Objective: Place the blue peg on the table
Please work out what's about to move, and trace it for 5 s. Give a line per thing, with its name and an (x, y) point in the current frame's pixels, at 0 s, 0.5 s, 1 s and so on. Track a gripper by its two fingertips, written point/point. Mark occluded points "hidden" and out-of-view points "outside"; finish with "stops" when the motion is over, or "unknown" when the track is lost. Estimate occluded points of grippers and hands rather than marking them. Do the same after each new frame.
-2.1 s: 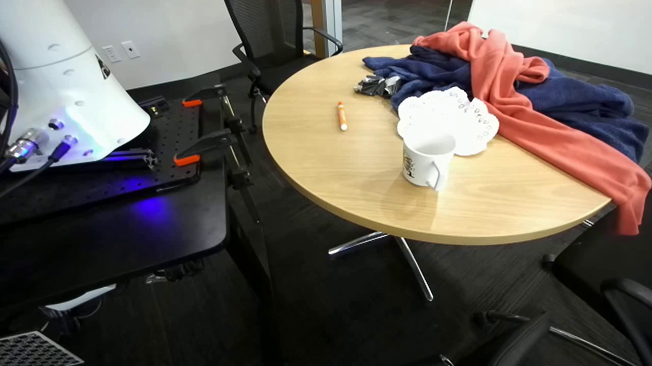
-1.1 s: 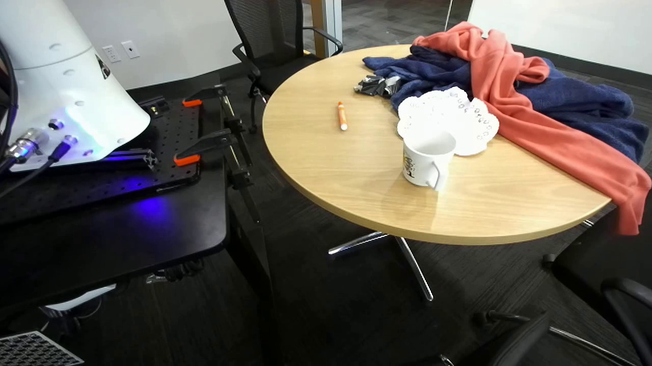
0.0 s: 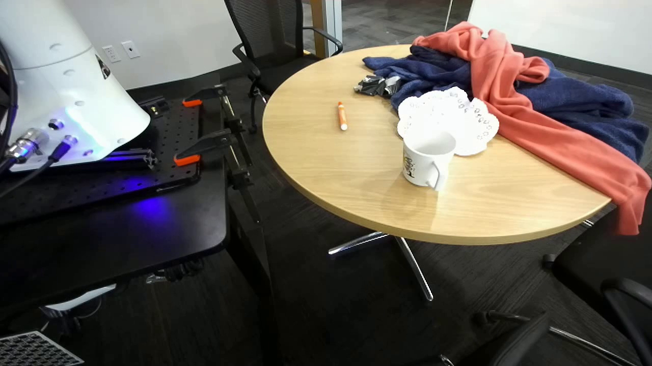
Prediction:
orange marker: (342, 116) (342, 116) (342, 116) (342, 116) (342, 116) (342, 116) (342, 116) (340, 116) (340, 110) (355, 78) (366, 37)
gripper: outside (324, 14)/(289, 10) (336, 55)/(302, 51) (341, 80)/(309, 76) (350, 93)/(319, 90) (352, 105)/(321, 101) (352, 110)/(322, 106) (346, 115)/(327, 112) (342, 113)/(336, 112) (360, 79)/(354, 78) (378, 29)/(373, 28)

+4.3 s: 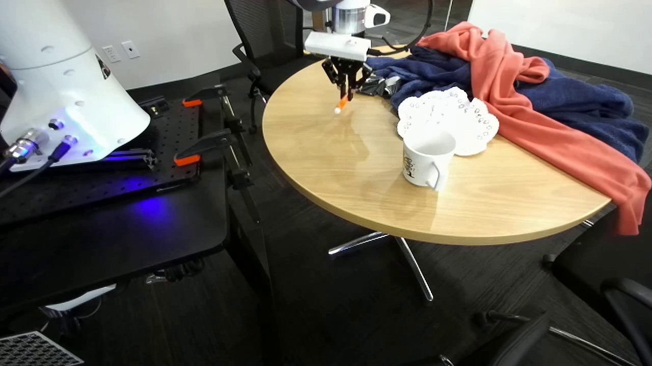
orange marker: (346, 99) (365, 54) (365, 19) (364, 1) hidden hidden (350, 0) (367, 1) (395, 1) (422, 2) (441, 6)
gripper: (349, 99)/(344, 98) (370, 54)/(364, 53) (389, 2)/(384, 2) outside outside outside outside outside outside outside outside

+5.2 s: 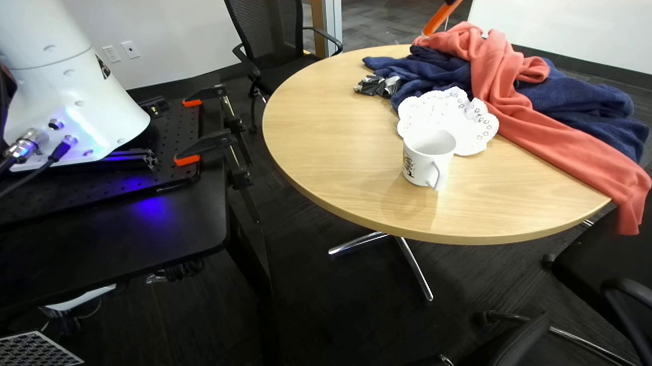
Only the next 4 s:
orange marker: (447, 9) (460, 30) (459, 59) (457, 87) (449, 111) (439, 130) (430, 160) stops
gripper: (456, 0)/outside (461, 28)/(470, 25) (454, 66)/(463, 63) (450, 95)/(459, 92) (443, 117)/(451, 115) (433, 134)/(441, 133) (420, 139)/(439, 134) (423, 102)/(463, 92) (432, 43)/(476, 31)

